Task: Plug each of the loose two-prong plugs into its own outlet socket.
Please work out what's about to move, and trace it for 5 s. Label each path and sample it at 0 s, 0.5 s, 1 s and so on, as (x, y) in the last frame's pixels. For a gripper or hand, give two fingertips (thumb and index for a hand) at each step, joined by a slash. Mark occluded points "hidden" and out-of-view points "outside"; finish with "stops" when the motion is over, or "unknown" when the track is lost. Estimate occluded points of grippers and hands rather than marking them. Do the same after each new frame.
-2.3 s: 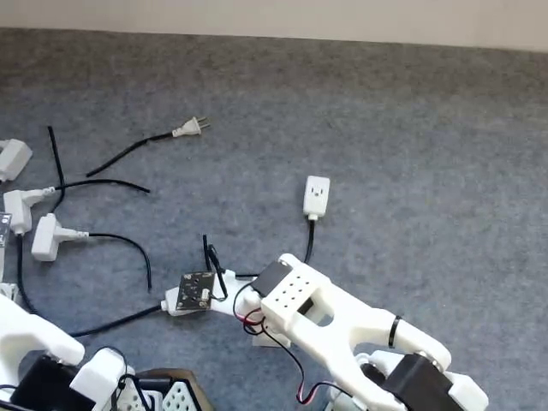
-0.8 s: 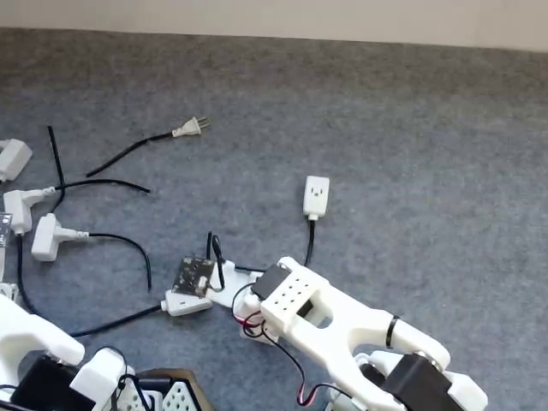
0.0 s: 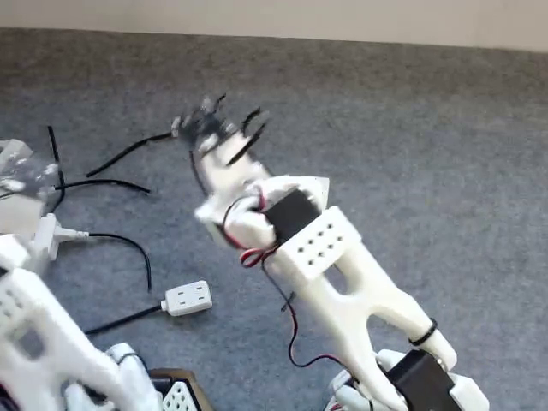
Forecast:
white two-prong plug: hidden (252, 176) (239, 204) (231, 229) (240, 244) (253, 249) hidden (201, 279) (199, 282) (196, 286) (193, 290)
left gripper: (4, 257)/(34, 261) (107, 228)/(181, 261) (158, 219)/(213, 267) (198, 212)/(238, 271) (190, 210)/(237, 263) (157, 206)/(220, 253) (69, 202)/(149, 228) outside outside outside outside
right gripper: (214, 193)/(224, 184) (244, 175)/(259, 170) (232, 203)/(247, 198) (224, 229)/(239, 223) (235, 246)/(249, 237) (251, 258)/(264, 248) (243, 253)/(255, 245) (212, 270)/(223, 263) (195, 281)/(206, 274) (192, 285)/(204, 279) (189, 289)/(201, 283)

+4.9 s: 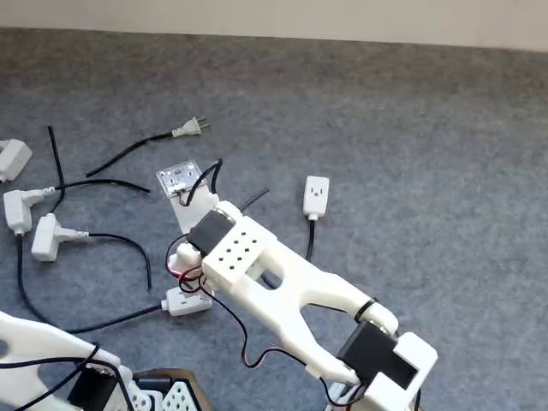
white two-prong plug: (193, 289) (193, 292) (194, 292) (197, 293) (200, 296) (203, 294) (206, 293) (206, 293) hidden hidden hidden
white outlet socket: (188, 299) (190, 302) (191, 302) (194, 302) (200, 305) (200, 305) (200, 305) (200, 305) (196, 305) hidden hidden
left gripper: outside outside outside outside outside outside (107, 261)/(159, 300) (160, 293)/(194, 332) (180, 293)/(200, 323) (113, 270)/(130, 293) (0, 231)/(19, 244)
right gripper: (189, 289)/(201, 283) (189, 291)/(201, 285) (190, 291)/(202, 285) (192, 292)/(205, 285) (222, 289)/(240, 280) (293, 275)/(321, 262) (364, 261)/(402, 244) (359, 275)/(397, 259) stops

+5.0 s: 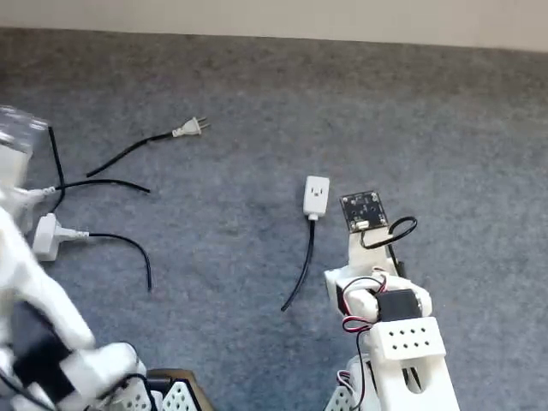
white outlet socket: (316, 197) (316, 197) (316, 197) (316, 197) (316, 197) (316, 197) (308, 198) (267, 182) (232, 197) (198, 260) (191, 267)
left gripper: (0, 231)/(19, 244) outside outside (92, 148)/(135, 155) (233, 169)/(270, 191) (288, 187)/(325, 211) (295, 192)/(325, 220) (254, 174)/(272, 197) (217, 185)/(227, 216) (181, 245)/(183, 276) (174, 251)/(174, 285)
right gripper: (358, 277)/(396, 261) (358, 277)/(396, 261) (364, 276)/(402, 262) (381, 271)/(420, 265) (390, 266)/(429, 264) (390, 265)/(430, 264) (390, 265)/(430, 264) (389, 264)/(428, 262) (385, 264)/(423, 261) stops

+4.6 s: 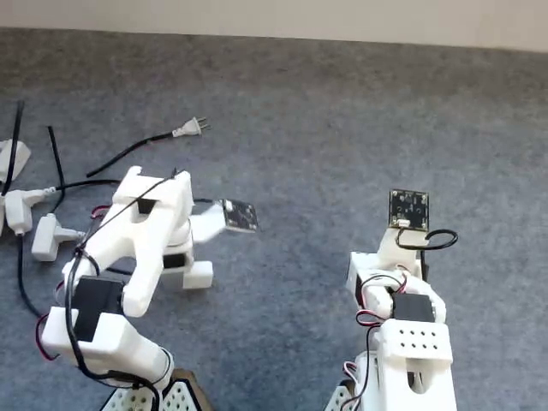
white outlet socket: (191, 275) (191, 265) (191, 256) (191, 248) (194, 253) (212, 274) (215, 279) stops
left gripper: (174, 259)/(174, 289) (174, 249)/(174, 284) (175, 239)/(175, 278) (178, 232)/(179, 274) (191, 238)/(195, 277) (210, 258)/(212, 293) (219, 262)/(225, 303) (176, 197)/(195, 228) (143, 144)/(172, 165) (148, 139)/(172, 162) (148, 143)/(167, 165)

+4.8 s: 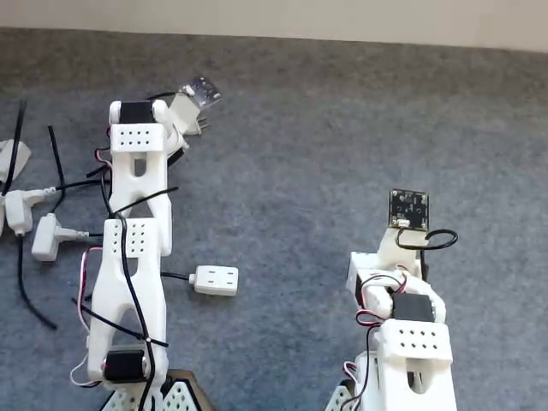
white two-prong plug: (190, 128) (190, 128) (190, 128) (190, 127) (189, 126) (190, 127) (181, 129) (179, 129) (178, 129) (178, 129) hidden
left gripper: (154, 141)/(171, 167) (138, 147)/(161, 162) (135, 146)/(157, 161) (134, 146)/(158, 160) (122, 152)/(154, 156) (128, 152)/(153, 157) (94, 154)/(125, 158) (80, 146)/(107, 152) (74, 136)/(92, 145) (83, 126)/(97, 140) (114, 114)/(128, 135)

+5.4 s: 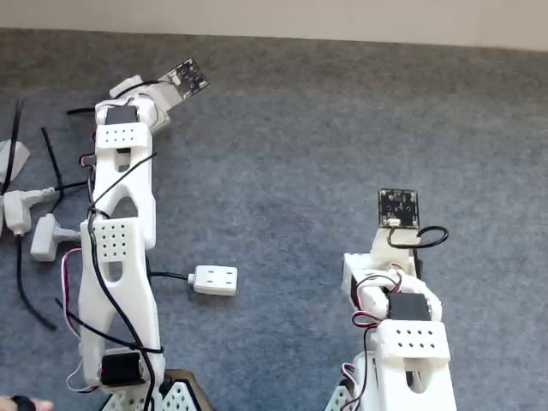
white two-prong plug: hidden hidden (174, 92) (174, 92) (174, 92) (174, 92) (174, 92) (174, 92) (174, 92) (172, 104) (224, 134)
left gripper: (132, 106)/(146, 132) (144, 103)/(157, 128) (142, 105)/(156, 130) (110, 122)/(132, 145) (77, 160)/(96, 168) (97, 211)/(112, 214) (102, 221)/(116, 223) (116, 278)/(133, 281) stops
right gripper: (376, 264)/(414, 259) (376, 264)/(414, 259) (376, 264)/(414, 259) (376, 265)/(414, 259) (378, 265)/(413, 260) (393, 244)/(413, 247) (384, 223)/(398, 228) (364, 259)/(379, 261) (360, 281)/(375, 282) (346, 283)/(361, 282) (346, 283)/(361, 282)
human hand: (39, 409)/(52, 405) outside outside outside outside outside outside outside (134, 147)/(124, 110) (122, 156)/(124, 141) outside

